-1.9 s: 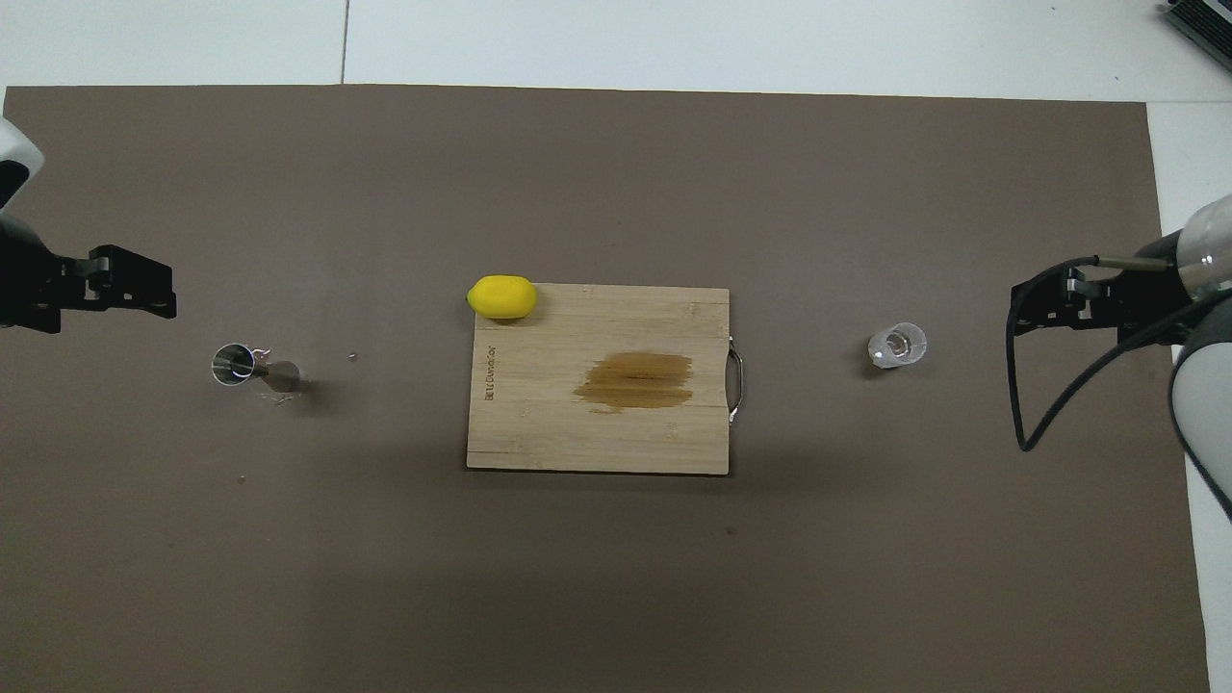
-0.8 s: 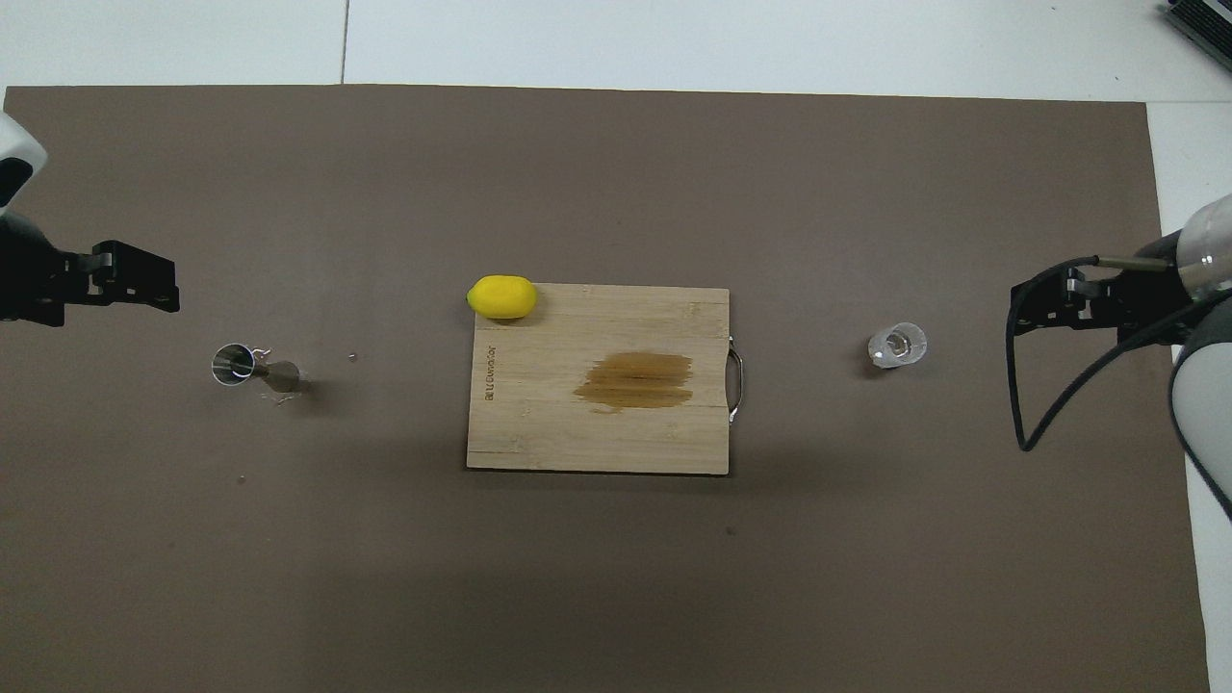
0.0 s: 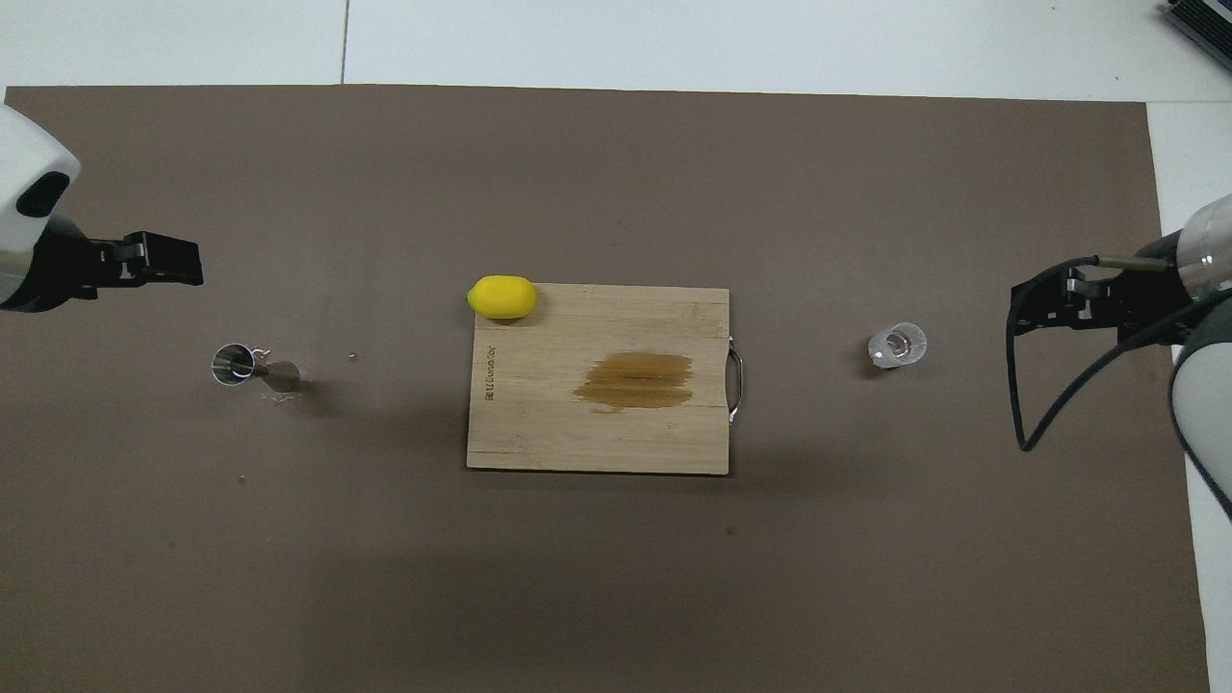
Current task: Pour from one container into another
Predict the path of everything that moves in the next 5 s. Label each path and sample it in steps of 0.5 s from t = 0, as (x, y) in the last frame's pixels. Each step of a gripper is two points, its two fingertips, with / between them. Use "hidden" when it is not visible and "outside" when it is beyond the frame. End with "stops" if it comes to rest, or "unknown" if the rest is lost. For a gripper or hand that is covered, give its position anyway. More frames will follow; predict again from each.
robot's left gripper: (205, 277)/(108, 290) (229, 309)/(138, 321) (240, 306)/(152, 318) (287, 301)/(199, 306) (308, 318)/(225, 308) (265, 350)/(205, 325) (235, 345)/(198, 308) (222, 328)/(213, 286) (199, 368)/(208, 312) (198, 414)/(211, 346) (210, 432)/(218, 357)

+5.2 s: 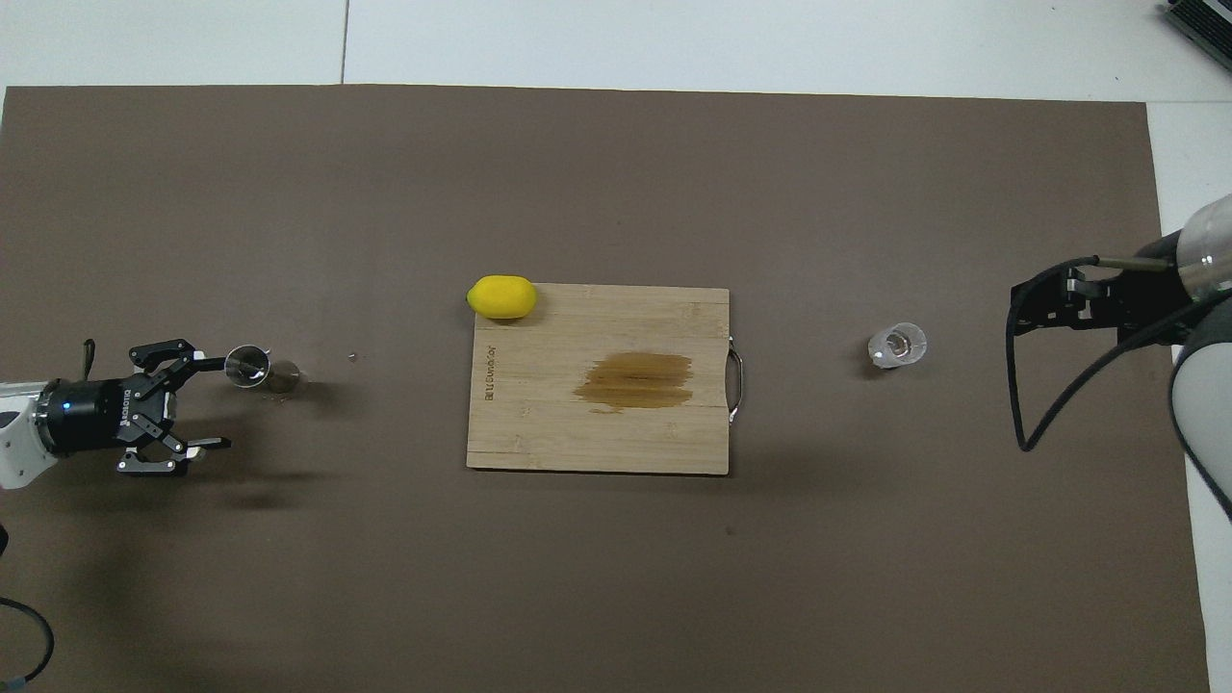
metal jigger: (262, 370) (254, 370) (254, 370) (254, 370) (254, 370) (254, 370) (259, 364) (310, 355) (387, 347) (427, 343) (459, 346)
robot's left gripper: (225, 436)/(230, 363) (207, 435)/(207, 363) (219, 414)/(214, 344) (238, 405)/(232, 336) (240, 401)/(234, 335) (243, 392)/(238, 340) (244, 373)/(239, 336) (272, 361)/(267, 323) (367, 349)/(367, 311) (426, 348)/(428, 310) (452, 351)/(453, 314)

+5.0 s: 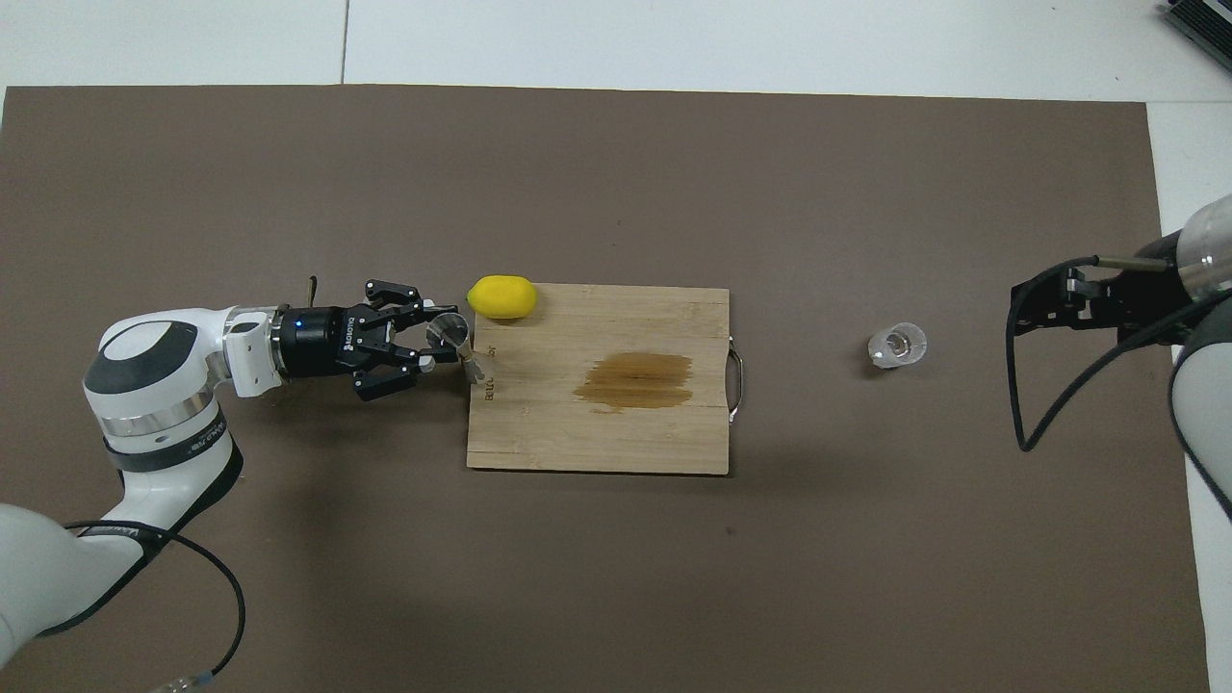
metal jigger: (460, 346) (527, 346) (544, 348) (637, 356) (632, 354) (631, 355) (638, 357) stops
robot's left gripper: (453, 350)/(454, 314) (521, 346)/(520, 311) (581, 349)/(576, 313) (646, 367)/(639, 328) (642, 365)/(635, 325) (645, 368)/(637, 328) (649, 369)/(640, 329) (646, 387)/(631, 322) (595, 381)/(579, 308) (500, 391)/(492, 313) (336, 429)/(345, 348)
robot's right gripper: (1119, 337)/(1018, 323) (1119, 337)/(1018, 323) (1129, 337)/(1027, 322) (1125, 351)/(1029, 308) (1042, 369)/(991, 293) (996, 362)/(972, 289) (960, 367)/(942, 302) (932, 378)/(915, 315) (913, 380)/(900, 322) (906, 373)/(895, 321) (897, 369)/(890, 326)

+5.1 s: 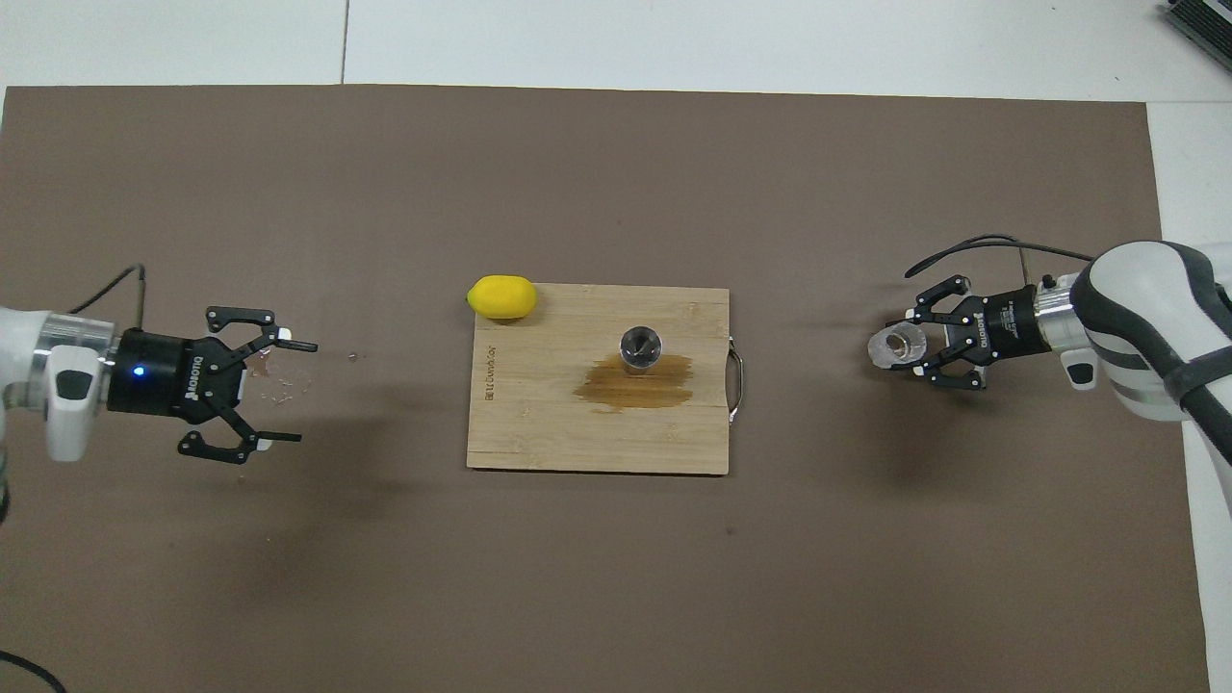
clear shot glass: (897, 346) (891, 333) (799, 318) (729, 325) (682, 337) (672, 346) hidden hidden hidden hidden hidden
robot's left gripper: (301, 432)/(314, 350) (130, 441)/(164, 354) outside/(22, 323) outside/(6, 315) (97, 422)/(90, 323) (163, 399)/(98, 332) (149, 342)/(39, 331) (128, 343)/(16, 339) (113, 324)/(2, 323) (125, 318)/(15, 316) (143, 301)/(38, 299)
robot's right gripper: (895, 365)/(889, 328) (875, 348)/(870, 311) (772, 339)/(769, 300) (706, 350)/(702, 311) (698, 358)/(687, 319) (695, 353)/(679, 314) (698, 347)/(679, 310) (695, 348)/(675, 311) (695, 347)/(675, 310) (689, 353)/(671, 315) (697, 350)/(684, 311)

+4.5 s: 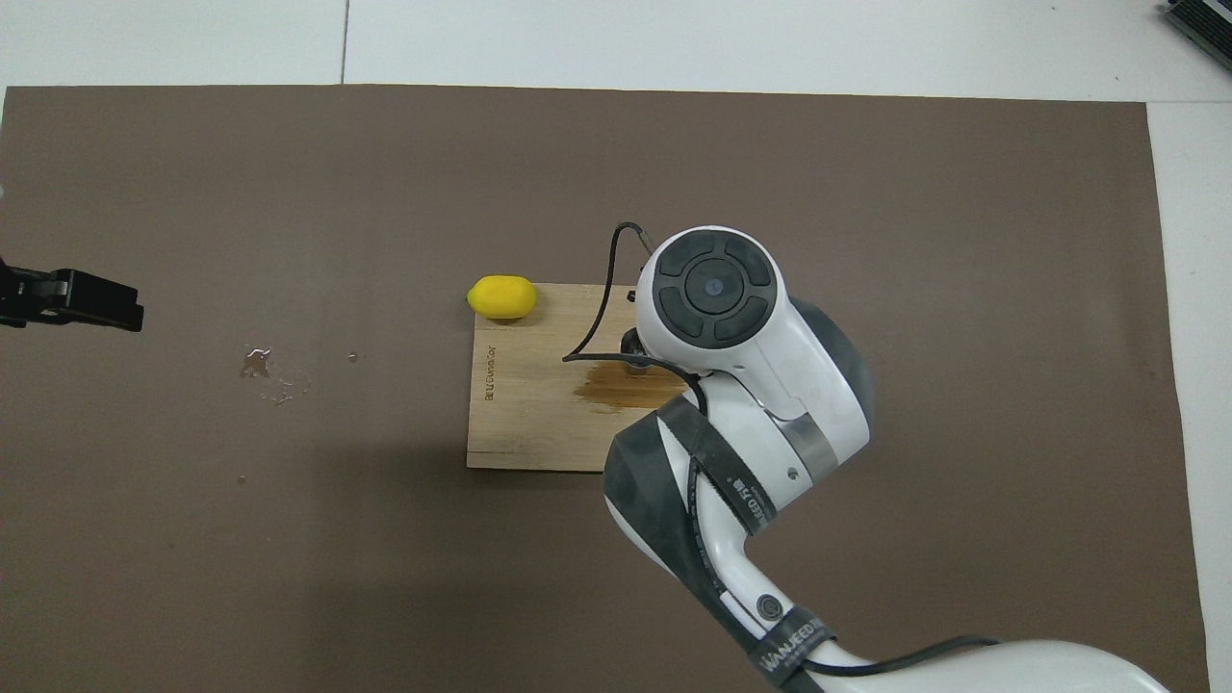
clear shot glass: hidden hidden (756, 312) (835, 316) (898, 341) (911, 343) stops
robot's left gripper: (128, 317)/(18, 315) (143, 300)/(38, 297) (146, 306)/(42, 303) (147, 312)/(42, 309) (158, 312)/(54, 308) stops
robot's right gripper: (689, 353)/(671, 316) (696, 350)/(684, 311) (761, 331)/(754, 293) (853, 344)/(848, 308) (902, 361)/(895, 326) (925, 372)/(914, 308) (982, 380)/(947, 317) (978, 368)/(909, 341) (1010, 301)/(929, 279) (1090, 306)/(991, 283) (1080, 333)/(981, 313)

